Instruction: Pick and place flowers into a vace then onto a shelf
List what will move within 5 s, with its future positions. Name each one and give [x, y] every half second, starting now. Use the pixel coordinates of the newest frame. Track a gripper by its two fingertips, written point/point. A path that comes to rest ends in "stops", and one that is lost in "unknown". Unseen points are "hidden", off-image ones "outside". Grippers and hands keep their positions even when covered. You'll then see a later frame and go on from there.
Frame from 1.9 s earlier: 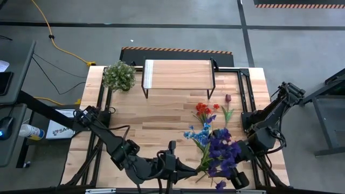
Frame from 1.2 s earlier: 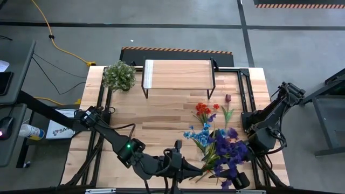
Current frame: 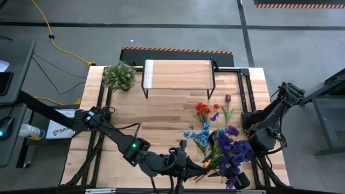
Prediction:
purple flower bunch: [229, 155] [228, 154] [229, 155] [232, 158] [235, 159] [243, 160] [251, 162] [257, 162] [261, 161] [266, 159] [264, 161]
robot's left gripper: [207, 171]/[207, 173] [207, 169]/[207, 171] [206, 169]/[206, 171] [206, 170]/[206, 172] [206, 167]/[206, 175] [198, 161]/[198, 177] [191, 157]/[192, 172] [187, 156]/[188, 170] [182, 154]/[184, 167] [180, 153]/[182, 165] [179, 152]/[182, 165]
robot's right gripper: [208, 175]/[201, 163] [206, 174]/[202, 165] [205, 172]/[201, 164] [203, 167]/[202, 166] [201, 164]/[201, 163] [205, 164]/[205, 163] [214, 168]/[214, 167] [233, 164]/[233, 163] [242, 159]/[242, 158] [242, 161]/[242, 160] [235, 168]/[235, 168]

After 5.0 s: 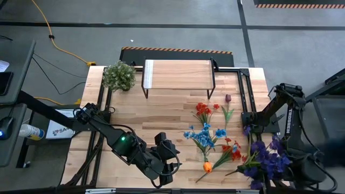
purple flower bunch: [264, 161] [258, 168] [251, 169] [241, 164] [239, 165] [245, 178] [243, 187] [232, 185] [230, 184] [233, 181] [229, 177]
robot's left gripper: [179, 152]/[182, 165] [179, 152]/[181, 164] [177, 151]/[180, 164] [176, 152]/[179, 164] [176, 152]/[178, 164] [174, 151]/[177, 163] [174, 151]/[177, 163] [174, 151]/[177, 163] [173, 154]/[175, 167] [170, 155]/[171, 167] [171, 152]/[172, 164]
robot's right gripper: [236, 168]/[236, 167] [230, 175]/[230, 174] [229, 174]/[229, 174] [221, 167]/[221, 167] [217, 162]/[217, 161] [226, 176]/[226, 176] [224, 186]/[224, 186] [216, 177]/[216, 177] [216, 172]/[216, 172] [221, 168]/[221, 168] [215, 163]/[215, 162]

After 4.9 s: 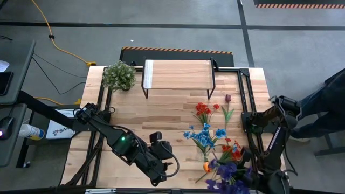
purple flower bunch: [229, 177] [230, 175] [226, 168] [225, 164] [223, 163] [220, 162] [218, 161] [218, 161] [218, 162] stops
robot's right gripper: [215, 162]/[215, 161] [216, 163]/[216, 163] [213, 159]/[213, 158] [211, 157]/[211, 156] [209, 157]/[209, 157] [209, 157]/[209, 157] [207, 154]/[207, 154] [206, 156]/[206, 155] [206, 158]/[207, 157] stops

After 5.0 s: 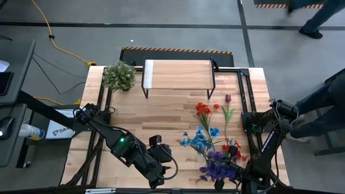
purple flower bunch: [217, 164] [220, 166] [223, 168] [223, 164] [223, 162] [223, 162] [222, 163] stops
orange tulip: [209, 169] [209, 170] [210, 172] [209, 167] [210, 167] [210, 167] [210, 168] [209, 170] [208, 173] stops
robot's right gripper: [205, 159]/[207, 156] [205, 160]/[207, 155] [207, 165]/[210, 156] [206, 161]/[210, 151] [206, 160]/[210, 151] [206, 161]/[209, 153] [206, 161]/[210, 152] [205, 163]/[210, 150] [205, 167]/[208, 153] stops

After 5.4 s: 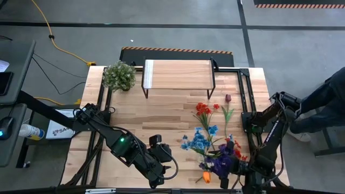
robot's right gripper: [204, 166]/[207, 152] [205, 168]/[207, 155] [208, 169]/[209, 155] [209, 169]/[210, 156] [210, 171]/[211, 157] [215, 172]/[216, 158] [220, 174]/[220, 161] [222, 175]/[222, 162] [224, 176]/[224, 163] [228, 178]/[228, 165] [231, 179]/[231, 167]

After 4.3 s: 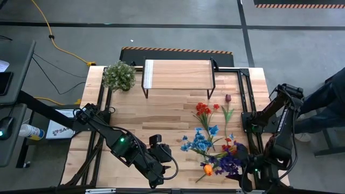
robot's left gripper: [169, 155]/[170, 168] [169, 155]/[170, 168] [169, 156]/[170, 168] [169, 156]/[170, 168] [169, 156]/[170, 168] [169, 161]/[170, 174] [170, 162]/[170, 175] [170, 162]/[170, 175] [171, 157]/[173, 169] [172, 156]/[175, 167] [170, 151]/[175, 161]
robot's right gripper: [226, 177]/[225, 164] [229, 178]/[229, 166] [235, 180]/[234, 168] [244, 182]/[241, 169] [256, 181]/[247, 168] [263, 181]/[251, 164] [275, 181]/[262, 160] outside/[285, 175] outside/[288, 176] [275, 168]/[266, 144] [279, 168]/[268, 144]

